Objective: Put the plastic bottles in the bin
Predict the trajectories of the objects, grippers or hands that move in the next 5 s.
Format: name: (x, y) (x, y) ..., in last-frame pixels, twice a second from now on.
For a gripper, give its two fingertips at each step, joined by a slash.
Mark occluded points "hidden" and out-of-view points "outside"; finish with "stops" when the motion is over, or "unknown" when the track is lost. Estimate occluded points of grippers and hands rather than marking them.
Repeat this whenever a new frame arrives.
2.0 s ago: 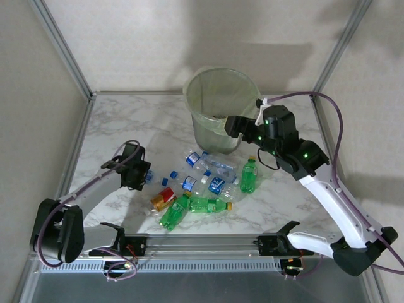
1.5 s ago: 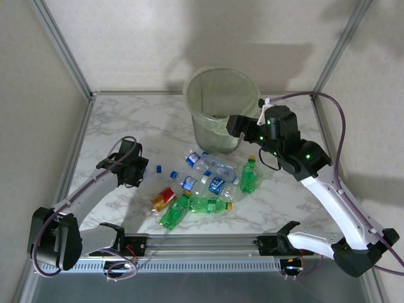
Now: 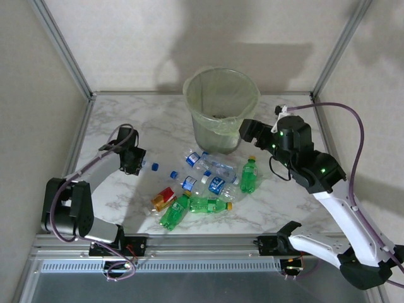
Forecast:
clear bottle with blue cap: (133, 161) (135, 97) (184, 73) (208, 88) (220, 110) (223, 112) stops
robot's left gripper: (137, 168)/(141, 157) (136, 100)/(140, 89) (189, 78)/(195, 69) (202, 92)/(213, 80) (199, 88)/(212, 76) (174, 71)/(192, 57) (171, 81)/(188, 68) (172, 86)/(189, 73) (161, 94)/(179, 81) (155, 95)/(173, 82) (154, 99)/(171, 85)
robot's right gripper: (245, 123)/(265, 130) (258, 126)/(278, 136) (257, 126)/(278, 137) (261, 124)/(282, 136) (262, 122)/(283, 134) (253, 133)/(274, 144) (251, 152)/(270, 163) (249, 167)/(268, 178) (244, 171)/(262, 179) (242, 170)/(258, 177) (243, 172)/(256, 177)

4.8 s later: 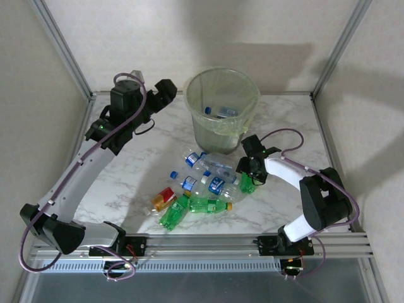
green bottle with yellow cap: (249, 175) (252, 172) (261, 157) (260, 119) (239, 92) (219, 96) (217, 114) (218, 117) stops
robot's left gripper: (154, 99)/(172, 85) (154, 100)/(171, 86) (152, 98)/(168, 84) (153, 97)/(169, 82) (155, 104)/(170, 90) (149, 108)/(165, 95) (148, 119)/(165, 107) (149, 152)/(167, 142) (157, 185)/(178, 181) (152, 198)/(173, 195) (151, 197)/(172, 193)
robot's right gripper: (242, 171)/(257, 177) (246, 170)/(258, 175) (257, 158)/(269, 164) (260, 112)/(273, 119) (232, 82)/(244, 88) (213, 82)/(228, 88) (210, 79)/(228, 86) (209, 93)/(228, 95) (220, 111)/(239, 115) (221, 115)/(239, 120) (226, 116)/(244, 121)

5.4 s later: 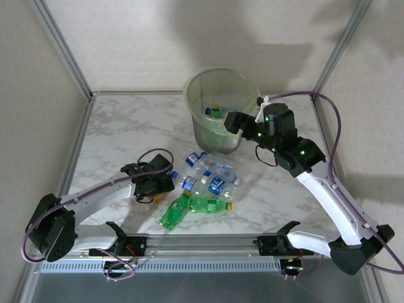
bottle with red and gold label: (162, 193) (160, 193) (160, 193) (161, 193) (162, 193) (164, 173) (172, 121) (207, 88) (215, 109) hidden hidden
robot's left gripper: (146, 192)/(167, 185) (148, 188)/(171, 183) (153, 192)/(175, 189) (150, 195)/(171, 191) (152, 192)/(167, 189) (154, 187)/(167, 185) (164, 113)/(178, 109) (199, 83)/(211, 77) (203, 91)/(219, 79) (197, 83)/(216, 70) (149, 82)/(169, 68)
robot's right gripper: (228, 118)/(246, 123) (229, 119)/(247, 125) (230, 121)/(248, 127) (230, 121)/(249, 127) (230, 122)/(249, 128) (231, 122)/(250, 128) (233, 121)/(253, 127) (236, 120)/(256, 127) (245, 123)/(265, 130) (241, 124)/(261, 130) (205, 167)/(224, 165)

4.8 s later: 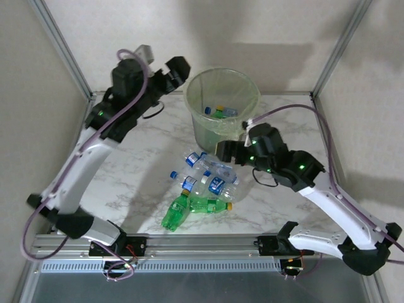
green bottle with yellow cap: (210, 205) (210, 205) (210, 205) (209, 206) (209, 208) (206, 214) (205, 211) (200, 185) (206, 126) (232, 71) (233, 83)
robot's left gripper: (166, 77)/(186, 63) (148, 130)/(169, 121) (142, 152)/(163, 144) (144, 152)/(163, 143) (148, 152)/(167, 143) (149, 151)/(167, 143) (149, 151)/(167, 143) (148, 149)/(167, 141) (149, 142)/(168, 132) stops
robot's right gripper: (219, 148)/(239, 149) (192, 195)/(211, 187) (193, 205)/(209, 193) (195, 211)/(210, 197) (195, 213)/(209, 199) (200, 220)/(213, 207) (201, 218)/(212, 208) (188, 190)/(200, 181) (203, 116)/(220, 114) (223, 69)/(238, 72) (224, 74)/(244, 78)

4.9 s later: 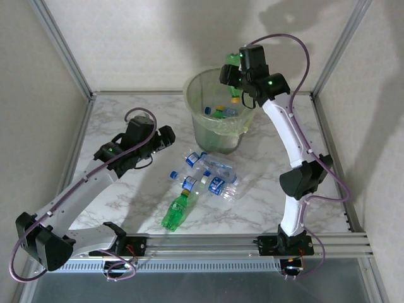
green bottle with yellow cap: (234, 77) (229, 105) stops
green bottle with yellow cap: (176, 211) (176, 211) (176, 211) (176, 211) (176, 211) (175, 211) (175, 205) (182, 179) (192, 145) (201, 112) (208, 91)
robot's left gripper: (151, 142)/(169, 133) (149, 147)/(168, 139) (160, 178)/(182, 175) (168, 200)/(190, 202) (168, 205)/(187, 208) (167, 206)/(184, 208) (168, 204)/(182, 206) (174, 168)/(189, 167) (189, 113)/(203, 108) (204, 85)/(216, 78) (202, 84)/(218, 75)
robot's right gripper: (226, 74)/(243, 78) (222, 75)/(243, 79) (218, 92)/(238, 95) (226, 108)/(246, 112) (227, 111)/(247, 114) (227, 111)/(247, 114) (228, 111)/(247, 114) (229, 108)/(249, 112) (234, 108)/(254, 111) (249, 114)/(269, 119) (249, 119)/(269, 124)

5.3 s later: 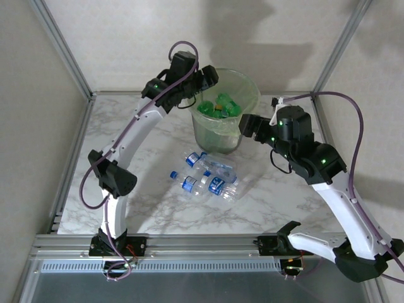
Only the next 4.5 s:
clear bottle with blue label: (189, 184) (189, 184) (189, 184) (187, 184) (185, 185) (183, 186) (177, 147) (199, 95) (218, 90) (220, 104)
robot's left gripper: (196, 85)/(214, 76) (147, 90)/(167, 78) (137, 137)/(153, 125) (140, 144)/(156, 132) (140, 143)/(155, 130) (143, 143)/(157, 131) (141, 135)/(154, 122) (142, 132)/(155, 119) (147, 138)/(160, 126) (149, 144)/(163, 130)
robot's right gripper: (244, 119)/(265, 123) (200, 145)/(220, 140) (183, 176)/(201, 167) (180, 184)/(195, 173) (177, 193)/(190, 182) (180, 191)/(189, 183) (166, 152)/(178, 146) (196, 75)/(211, 75) (216, 71)/(229, 75) (206, 72)/(224, 80)

